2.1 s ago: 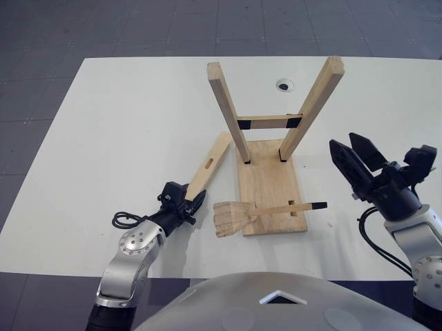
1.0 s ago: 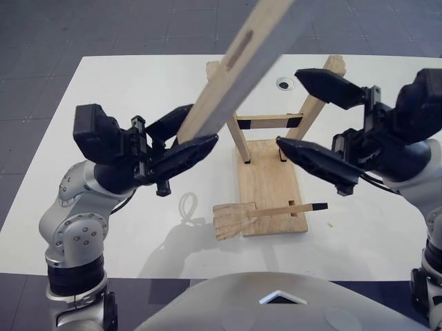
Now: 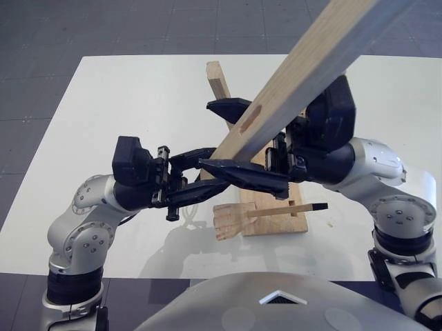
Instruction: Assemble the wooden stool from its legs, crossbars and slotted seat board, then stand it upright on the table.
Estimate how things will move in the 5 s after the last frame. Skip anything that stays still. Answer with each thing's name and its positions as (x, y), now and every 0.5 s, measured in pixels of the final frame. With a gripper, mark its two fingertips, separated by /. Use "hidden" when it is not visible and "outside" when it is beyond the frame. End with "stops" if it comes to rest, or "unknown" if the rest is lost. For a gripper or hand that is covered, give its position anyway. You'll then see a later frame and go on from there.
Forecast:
wooden leg with slot: (290, 88) (308, 83) (326, 77) (346, 108) (367, 147) (383, 182) (382, 198) (380, 213) (367, 221) (352, 222) (345, 223)
left gripper: (220, 148)/(232, 182) (222, 149)/(231, 188) (225, 150)/(231, 193) (222, 168)/(225, 213) (218, 190)/(217, 236) (216, 207)/(213, 253) (222, 203)/(222, 247) (229, 199)/(230, 241) (231, 196)/(233, 237) (232, 195)/(234, 235) (232, 194)/(235, 234)
right gripper: (207, 105)/(199, 162) (226, 94)/(219, 139) (245, 83)/(238, 115) (273, 110)/(269, 138) (304, 148)/(302, 173) (328, 179)/(328, 203) (326, 188)/(326, 213) (324, 198)/(324, 223) (311, 203)/(312, 229) (295, 202)/(296, 229) (290, 201)/(289, 228)

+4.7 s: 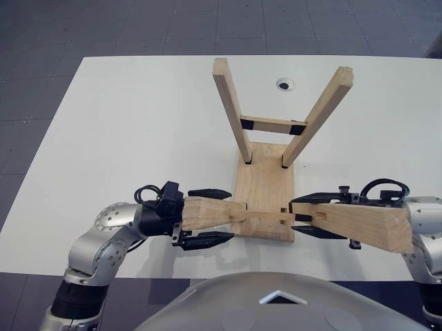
wooden leg with slot: (347, 221) (344, 223) (341, 225) (337, 223) (328, 205) (319, 196) (311, 200) (303, 205) (297, 197) (293, 185) (312, 176)
wooden stool frame: (263, 165) (263, 165) (263, 165) (263, 164) (259, 157) (256, 153) (254, 153) (251, 154) (244, 152) (236, 150) (239, 157)
left gripper: (232, 194)/(235, 234) (232, 194)/(235, 234) (232, 193)/(234, 233) (230, 192)/(234, 231) (225, 186)/(231, 225) (222, 183)/(229, 220) (221, 182)/(227, 220) (219, 182)/(226, 219) (219, 180)/(227, 216) (220, 177)/(229, 213) (229, 187)/(236, 224)
right gripper: (290, 201)/(291, 228) (289, 202)/(288, 228) (289, 203)/(286, 228) (287, 202)/(283, 225) (281, 190)/(278, 213) (275, 184)/(272, 207) (269, 187)/(266, 209) (263, 190)/(259, 211) (258, 185)/(256, 207) (253, 179)/(253, 201) (288, 177)/(283, 203)

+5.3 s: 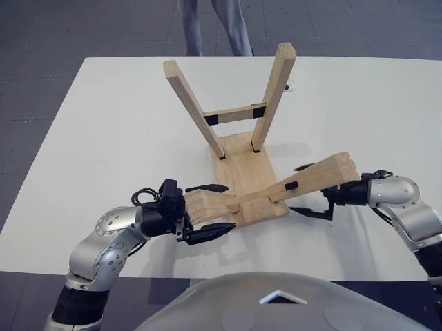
wooden leg with slot: (312, 178) (312, 179) (314, 177) (303, 186) (296, 191) (296, 191) (296, 192) (299, 191) (300, 191) (298, 197) (299, 196)
left gripper: (229, 188)/(236, 224) (191, 201)/(205, 232) (191, 193)/(220, 219) (168, 171)/(203, 179) (146, 162)/(185, 159) (145, 168)/(184, 163) (151, 165)/(191, 162) (161, 164)/(200, 162) (132, 163)/(171, 156) (160, 166)/(198, 165) (157, 150)/(192, 152)
right gripper: (294, 170)/(289, 208) (342, 165)/(317, 193) (338, 165)/(305, 190) (321, 175)/(286, 199) (326, 171)/(287, 188) (343, 158)/(298, 165) (343, 154)/(295, 162) (343, 156)/(297, 162) (372, 155)/(323, 156) (338, 154)/(291, 163) (357, 161)/(322, 185)

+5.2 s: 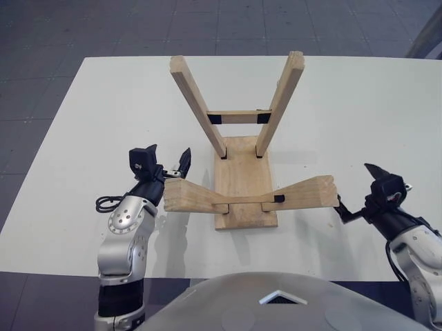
wooden leg with slot: (300, 195) (302, 200) (305, 205) (308, 210) (319, 180) (329, 151) (340, 121) (326, 102) (321, 105) (318, 110) (320, 112)
wooden stool frame: (241, 157) (242, 160) (244, 163) (245, 165) (256, 162) (267, 159) (278, 156) (285, 157) (279, 154) (269, 149) (269, 152)
left gripper: (156, 144)/(189, 147) (169, 135)/(199, 144) (183, 125)/(208, 141) (196, 116)/(218, 138) (195, 129)/(217, 152) (195, 143)/(217, 166) (194, 156)/(217, 179) (204, 168)/(227, 191) (195, 161)/(217, 186) (193, 162)/(217, 189) (186, 167)/(210, 195)
right gripper: (365, 163)/(334, 193) (346, 181)/(317, 210) (327, 198)/(299, 227) (308, 215)/(282, 244) (331, 191)/(301, 219) (355, 166)/(321, 193) (378, 141)/(340, 168) (383, 146)/(344, 172) (360, 158)/(324, 183) (349, 165)/(311, 189) (356, 167)/(319, 194)

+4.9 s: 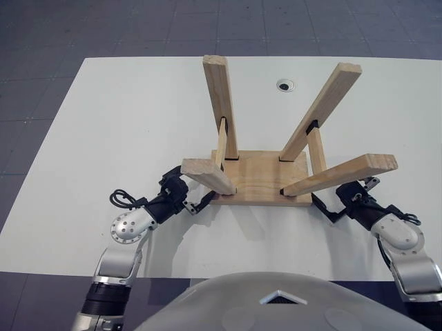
wooden leg with slot: (320, 112) (320, 112) (320, 112) (320, 112) (318, 110) (320, 117) (320, 120) (318, 120) (315, 122) (313, 135) (310, 148)
wooden stool frame: (269, 152) (269, 152) (269, 152) (269, 152) (269, 152) (271, 159) (270, 163) (268, 163) (266, 165) (267, 177) (267, 190)
left gripper: (190, 164)/(216, 191) (171, 177)/(187, 212) (188, 178)/(193, 230) (198, 148)/(212, 199) (207, 164)/(222, 208) (215, 175)/(221, 200) (215, 179)/(221, 200) (212, 178)/(219, 199) (210, 176)/(218, 197) (209, 172)/(216, 194) (208, 169)/(215, 191)
right gripper: (349, 168)/(311, 193) (383, 165)/(351, 197) (376, 160)/(357, 210) (347, 159)/(337, 214) (338, 149)/(330, 195) (328, 170)/(326, 196) (323, 177)/(322, 197) (317, 177)/(315, 196) (312, 177)/(311, 196) (311, 178)/(313, 195) (309, 180)/(315, 195)

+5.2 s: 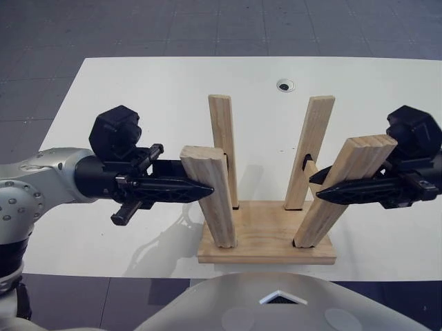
wooden leg with slot: (309, 153) (306, 165) (294, 173) (289, 171) (286, 168) (282, 181) (274, 196) (265, 188) (269, 188) stops
wooden stool frame: (267, 195) (266, 200) (262, 201) (259, 201) (257, 200) (253, 207) (243, 214) (233, 202) (238, 198) stops
left gripper: (207, 168)/(214, 190) (205, 154)/(209, 166) (192, 140)/(195, 145) (184, 144)/(176, 139) (178, 152)/(155, 136) (195, 199)/(170, 185) (193, 216)/(168, 206) (179, 186)/(163, 191) (167, 150)/(160, 182) (174, 175)/(171, 213) (181, 199)/(182, 245)
right gripper: (309, 180)/(316, 194) (308, 170)/(318, 178) (298, 148)/(308, 146) (294, 149)/(307, 144) (291, 155)/(308, 149) (297, 164)/(317, 153) (309, 170)/(327, 158) (313, 162)/(330, 156) (318, 155)/(328, 168) (319, 174)/(329, 203) (320, 194)/(330, 238)

